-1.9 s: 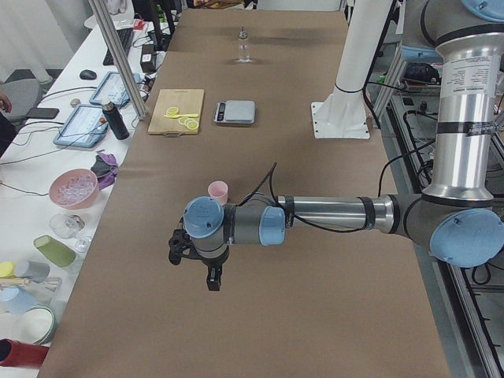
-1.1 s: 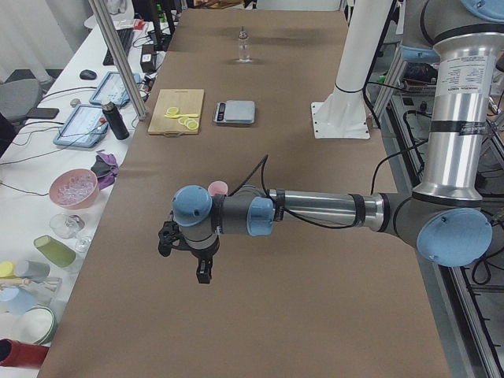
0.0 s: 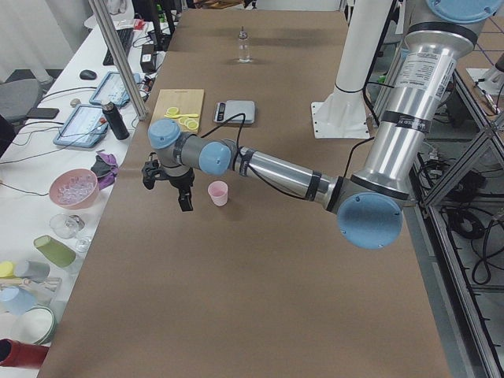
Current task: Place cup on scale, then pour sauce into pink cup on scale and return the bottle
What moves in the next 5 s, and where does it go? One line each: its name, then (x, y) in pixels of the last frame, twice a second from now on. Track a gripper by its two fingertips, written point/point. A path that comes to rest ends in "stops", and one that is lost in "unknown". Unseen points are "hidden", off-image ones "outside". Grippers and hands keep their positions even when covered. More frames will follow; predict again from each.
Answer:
pink plastic cup: (218, 193) (218, 193) (219, 193) (219, 193) (218, 193) (218, 193) (216, 182) (213, 168) (213, 151) (215, 130) (220, 112)
robot's left gripper: (191, 209)/(191, 187) (201, 201)/(201, 181) (208, 202)/(209, 185) (214, 205)/(214, 191) (217, 206)/(217, 195) (216, 201)/(216, 200) (215, 195)/(215, 194) (214, 177)/(214, 177) (211, 158)/(211, 157) (215, 135)/(215, 135) (225, 117)/(225, 116)
robot's right gripper: (255, 9)/(255, 2) (259, 9)/(256, 3) (261, 11)/(256, 5) (260, 15)/(253, 10) (260, 22)/(250, 18) (254, 28)/(245, 23) (246, 30)/(236, 23) (246, 33)/(236, 27) (248, 35)/(238, 29) (250, 37)/(240, 32) (249, 38)/(239, 34)

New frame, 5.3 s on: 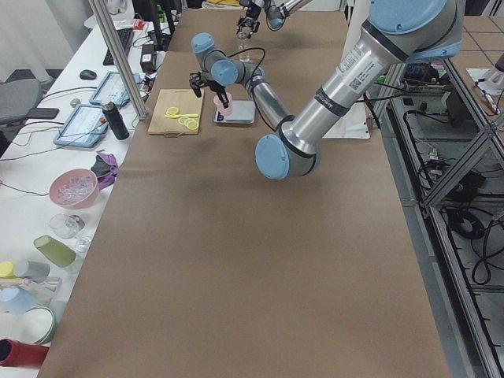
pink plastic cup: (224, 104) (222, 101) (224, 98) (227, 96) (232, 98) stops
clear glass sauce bottle: (243, 47) (243, 47) (243, 47) (243, 47) (243, 47) (243, 47) (243, 47) (244, 47) (242, 46) (236, 44) (230, 46)
robot's left gripper: (227, 109)/(226, 109) (226, 104)/(226, 104) (227, 100)/(227, 100) (232, 99)/(232, 99) (236, 101)/(235, 101) (235, 102)/(235, 101) (235, 103)/(229, 92) (233, 108)/(227, 95) (227, 130)/(222, 114) (209, 158)/(208, 140) (203, 209)/(204, 187)
robot's right gripper: (249, 40)/(239, 36) (249, 44)/(239, 41) (251, 47)/(241, 44) (252, 48)/(242, 46) (249, 49)/(239, 45) (247, 49)/(236, 45) (245, 50)/(236, 47) (245, 51)/(238, 48) (245, 49)/(238, 47) (238, 47)/(230, 45) (229, 47)/(221, 44)

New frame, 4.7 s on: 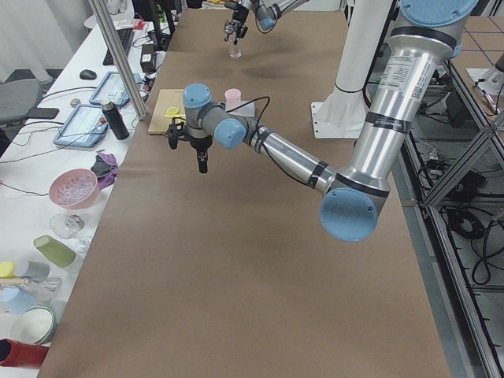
clear glass sauce bottle: (233, 43) (228, 48) (223, 52) (227, 59) (233, 67) (238, 72) (242, 69) (240, 67) (239, 67) (235, 70) (235, 71)
robot's left gripper: (203, 176)/(202, 156) (208, 229)/(210, 206) (221, 265)/(226, 239) (221, 281)/(226, 252) stops
robot's right gripper: (235, 46)/(227, 43) (226, 49)/(217, 46) (224, 57)/(215, 53) (229, 65)/(220, 61) (234, 75)/(224, 70) (241, 82)/(231, 76) (244, 78)/(235, 72) (244, 76)/(235, 69) (242, 76)/(233, 69) (239, 80)/(230, 73) (240, 81)/(231, 74)

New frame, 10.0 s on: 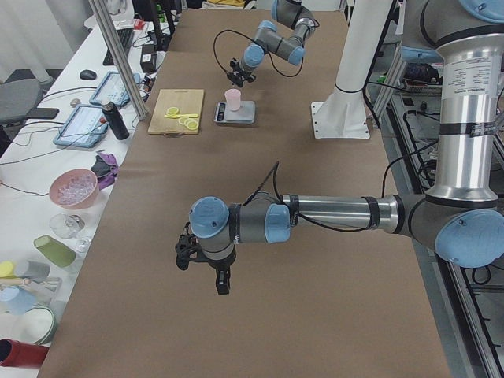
clear glass sauce bottle: (239, 77) (240, 76) (240, 76) (240, 78) (239, 79) (239, 78) (239, 77) (239, 74) (239, 70) (236, 53) (238, 45)
robot's left gripper: (226, 287)/(227, 258) (226, 287)/(227, 258) (226, 287)/(227, 258) (225, 287)/(227, 257) (225, 287)/(226, 257) (224, 287)/(226, 257) (223, 286)/(225, 257) (223, 284)/(224, 255) (218, 278)/(220, 249) stops
robot's right gripper: (245, 81)/(236, 73) (246, 78)/(237, 70) (247, 75)/(238, 68) (246, 76)/(237, 68) (246, 75)/(237, 68) (246, 74)/(237, 66) (245, 76)/(235, 68) (243, 79)/(233, 71) (242, 78)/(233, 69) (237, 63)/(228, 54) (237, 54)/(228, 46)

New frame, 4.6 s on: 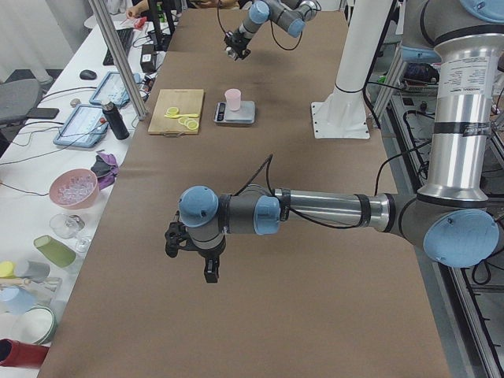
clear glass sauce bottle: (235, 51) (238, 44) (241, 37) (243, 31) (245, 27) (247, 24) (247, 23) (244, 24) (239, 24) (235, 25) (235, 30)
robot's right gripper: (236, 61)/(228, 52) (237, 53)/(229, 45) (244, 44)/(235, 38) (244, 38)/(236, 33) (245, 27)/(237, 24) (248, 27)/(240, 25) (247, 28)/(240, 26) (244, 29)/(237, 25) (239, 30)/(232, 25) (236, 31)/(229, 26) (237, 35)/(230, 31)

